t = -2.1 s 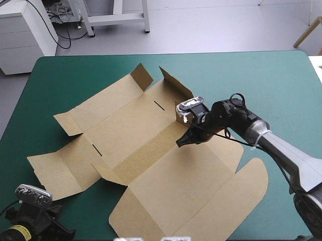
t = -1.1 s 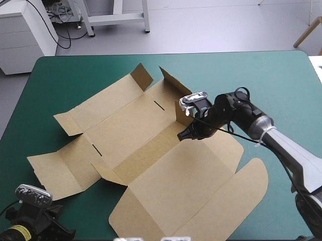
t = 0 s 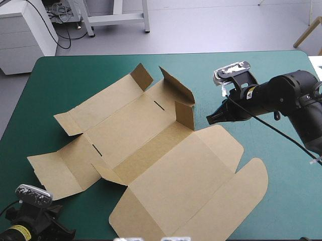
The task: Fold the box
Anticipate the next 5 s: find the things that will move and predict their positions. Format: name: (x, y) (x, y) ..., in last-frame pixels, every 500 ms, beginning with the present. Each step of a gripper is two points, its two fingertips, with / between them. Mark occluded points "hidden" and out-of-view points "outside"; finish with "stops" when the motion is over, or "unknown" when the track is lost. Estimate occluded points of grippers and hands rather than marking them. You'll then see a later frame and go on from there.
brown cardboard box: (156, 156) (156, 156) (156, 156) (156, 156) (156, 156) (156, 156) (155, 155) (143, 157) (139, 161) stops
left gripper: (61, 207)/(74, 233) (61, 207)/(74, 233) (61, 207)/(74, 233) (61, 207)/(74, 233) (61, 207)/(74, 233) (60, 206)/(73, 233) (54, 198)/(65, 231) (53, 197)/(64, 229) stops
right gripper: (207, 117)/(209, 124) (198, 112)/(204, 117) (189, 106)/(199, 110) (179, 109)/(192, 112) (174, 118)/(184, 119) (176, 119)/(182, 120) (178, 117)/(182, 120) (155, 113)/(158, 116) (145, 115)/(148, 118) (161, 107)/(164, 109) (188, 93)/(192, 96)

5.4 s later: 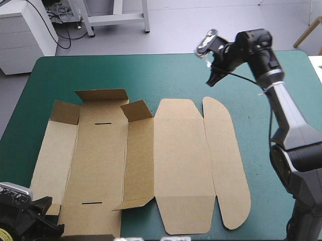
left gripper: (51, 199)/(63, 228) (51, 199)/(63, 227) (51, 198)/(64, 227) (62, 185)/(75, 208) (73, 171)/(87, 189) (82, 149)/(94, 160) (82, 114)/(85, 117) (53, 121)/(54, 127) (23, 128)/(24, 137) (7, 133)/(9, 140) (31, 149)/(35, 154)
right gripper: (207, 82)/(211, 86) (275, 104)/(276, 110) (279, 169)/(280, 175) (272, 177)/(273, 184) (264, 185)/(266, 192) (259, 191)/(261, 198) (259, 191)/(261, 198) (258, 192)/(260, 199) (258, 192)/(259, 199) (256, 194)/(257, 201) (254, 195)/(256, 202)

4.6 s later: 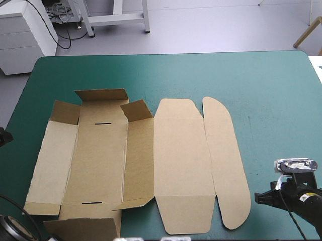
left gripper: (9, 134)/(12, 139) (39, 154)/(42, 159) (64, 166)/(66, 171) (51, 149)/(53, 154) (38, 132)/(40, 136) (26, 116)/(27, 120) (23, 120)/(24, 126) (23, 126)/(26, 132) (32, 146)/(32, 152) (43, 168)/(38, 173) (56, 175)/(49, 179)

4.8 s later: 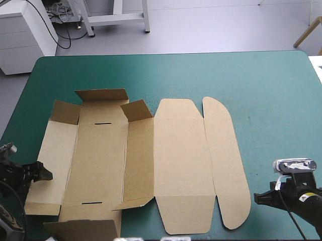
brown cardboard box: (138, 162) (138, 162) (139, 162) (141, 162) (142, 162) (154, 156) (168, 153) (178, 163) (189, 166) (190, 166) (182, 168)
left gripper: (52, 176)/(45, 181) (63, 172)/(56, 177) (63, 173)/(58, 175) (63, 174)/(59, 174) (63, 175)/(60, 173) (86, 147)/(83, 144) (117, 119)/(115, 115) (150, 114)/(149, 110) (172, 108)/(172, 104) (171, 106)/(171, 101) (162, 109)/(162, 104)

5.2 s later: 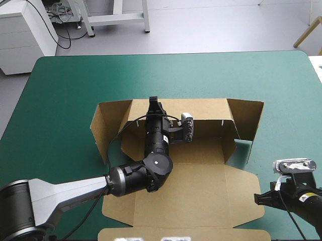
right gripper: (254, 195)/(256, 202) (255, 194)/(257, 202) (255, 179)/(257, 194) (257, 135)/(262, 149) (255, 91)/(262, 98) (248, 103)/(254, 108) (244, 123)/(249, 130) (235, 144)/(240, 148) (228, 150)/(233, 154) (221, 139)/(222, 147) (220, 131)/(218, 141)

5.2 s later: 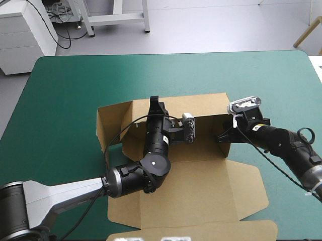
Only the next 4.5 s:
brown cardboard box: (182, 168) (176, 168) (175, 171) (179, 169) (182, 167) (187, 164) (193, 159) (194, 155) stops
left gripper: (158, 109)/(158, 104) (154, 109)/(154, 104) (161, 111)/(161, 105) (162, 106)/(168, 95) (170, 107)/(181, 97) (143, 84)/(164, 79) (94, 82)/(120, 86) (69, 100)/(83, 106) (63, 104)/(67, 107) (51, 104)/(54, 107)
right gripper: (221, 128)/(217, 140) (218, 129)/(212, 142) (216, 132)/(210, 145) (219, 127)/(211, 137) (216, 118)/(208, 125) (219, 110)/(212, 115) (216, 102)/(219, 106) (210, 98)/(222, 102) stops

